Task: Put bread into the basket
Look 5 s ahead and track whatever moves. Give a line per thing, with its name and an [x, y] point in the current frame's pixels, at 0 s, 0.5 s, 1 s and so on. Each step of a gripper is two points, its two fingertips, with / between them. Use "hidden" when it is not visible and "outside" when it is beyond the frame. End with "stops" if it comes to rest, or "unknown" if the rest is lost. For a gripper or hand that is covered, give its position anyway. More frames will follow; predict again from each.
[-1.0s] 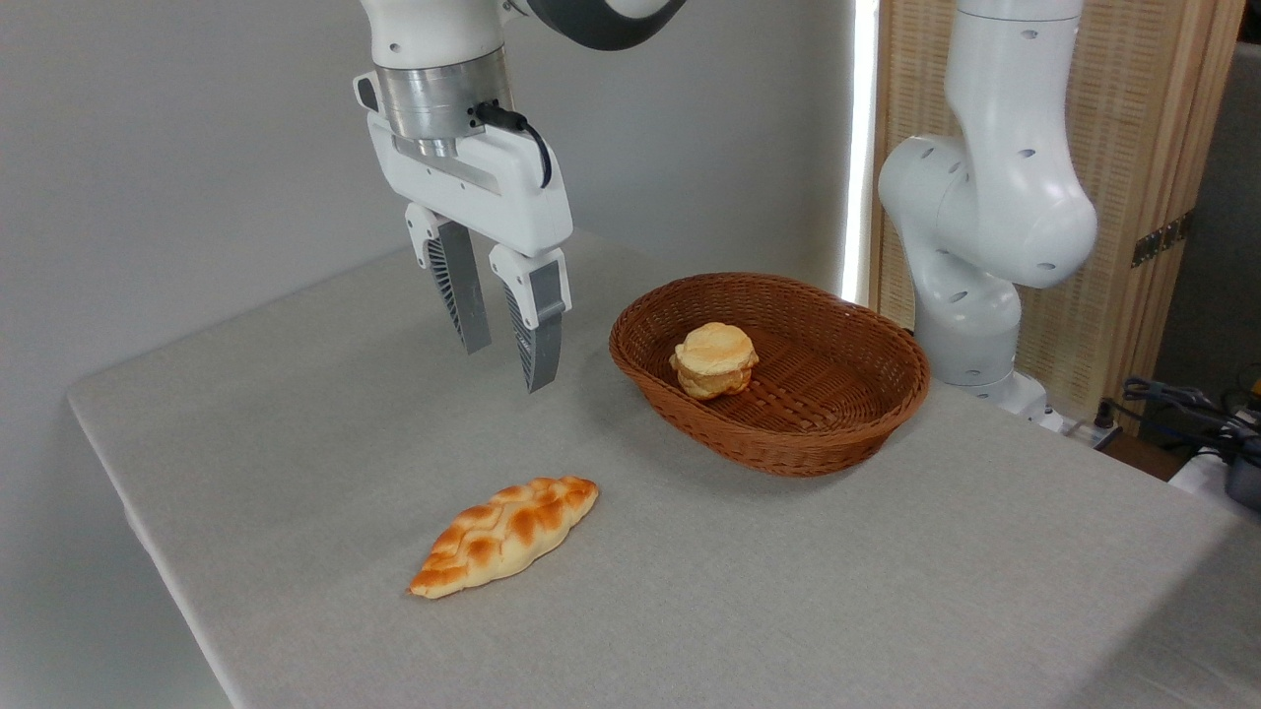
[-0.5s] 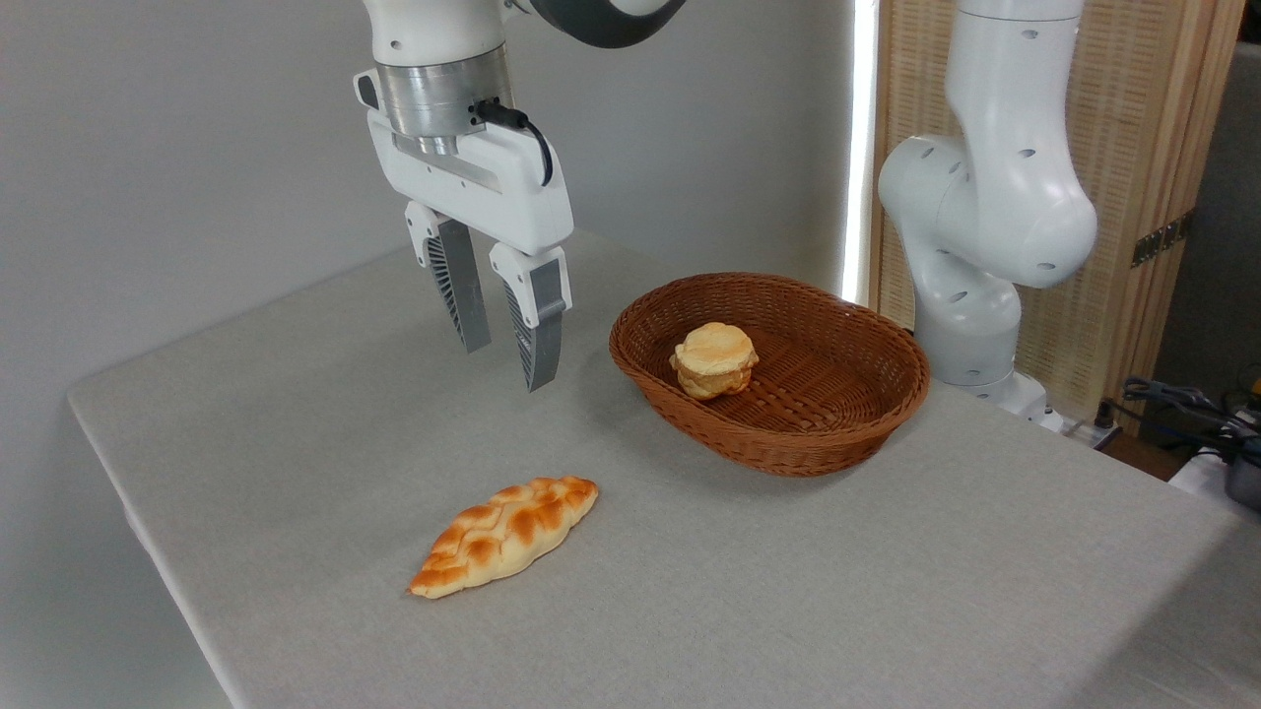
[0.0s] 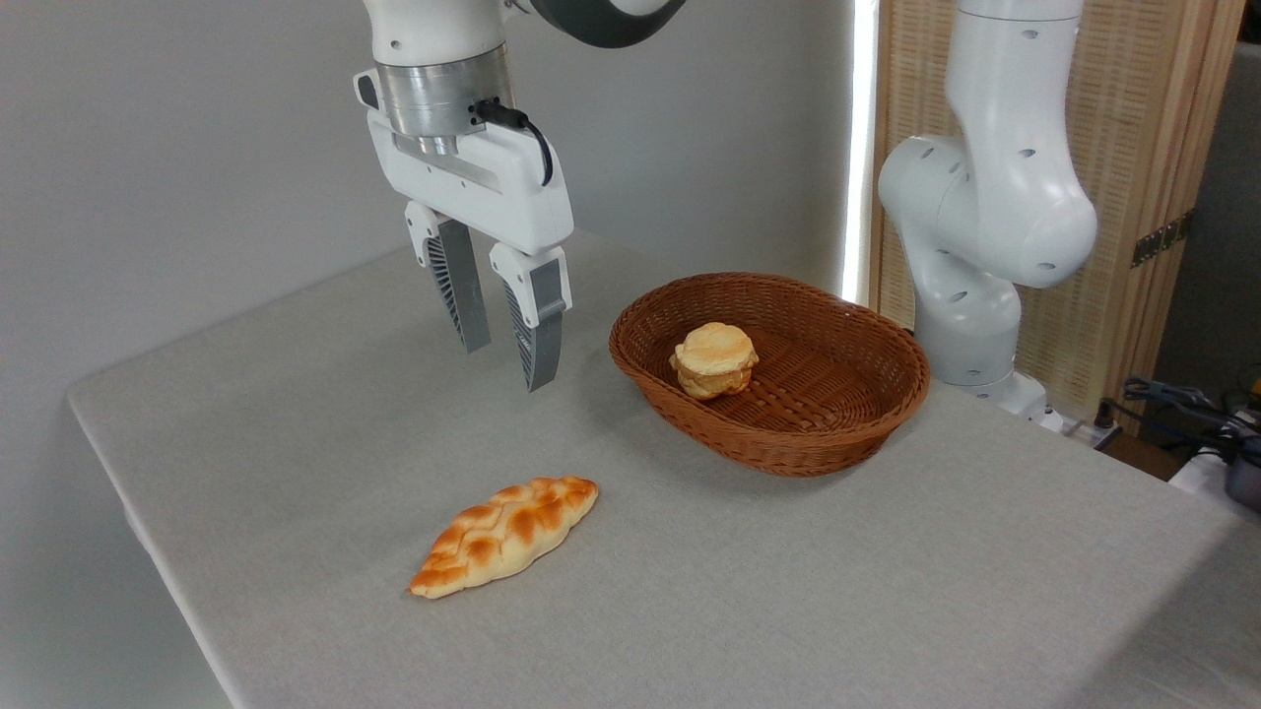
long braided bread: [504, 536] [504, 536] [504, 536] [504, 536] [504, 536] [502, 534] [500, 530] [500, 531] [499, 533] [515, 518] [598, 437]
white gripper with gray fingers: [479, 349]/[538, 388] [479, 349]/[538, 388] [477, 369]/[539, 408] [482, 429]/[542, 472] [489, 498]/[546, 546] [491, 504]/[548, 549] [491, 506]/[546, 551] [492, 508]/[537, 544] [493, 510]/[529, 537] [511, 496]/[539, 515] [590, 415]/[622, 434]

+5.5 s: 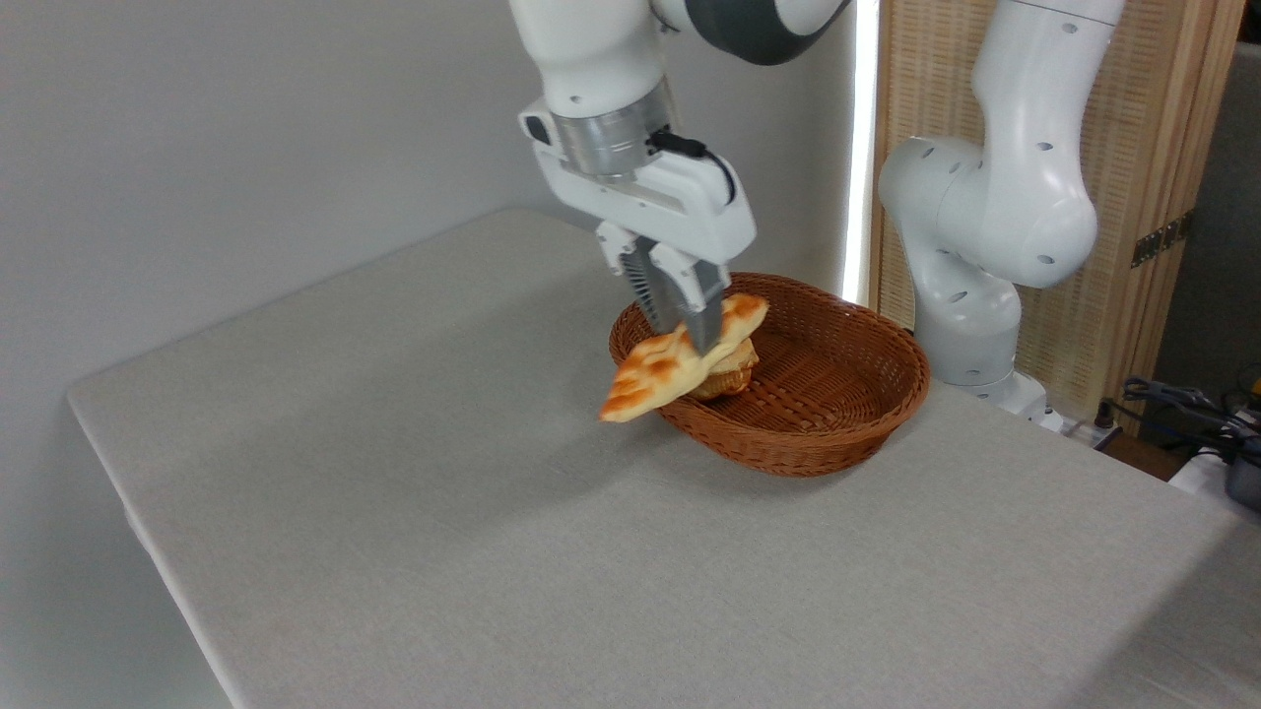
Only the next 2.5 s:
long braided bread: [682, 356] [715, 370] [749, 383] [758, 389] stops
white gripper with gray fingers: [670, 335]/[705, 353] [690, 331]/[737, 355] [709, 327]/[769, 357] [699, 325]/[766, 358] [585, 309]/[647, 349] [493, 340]/[551, 386]

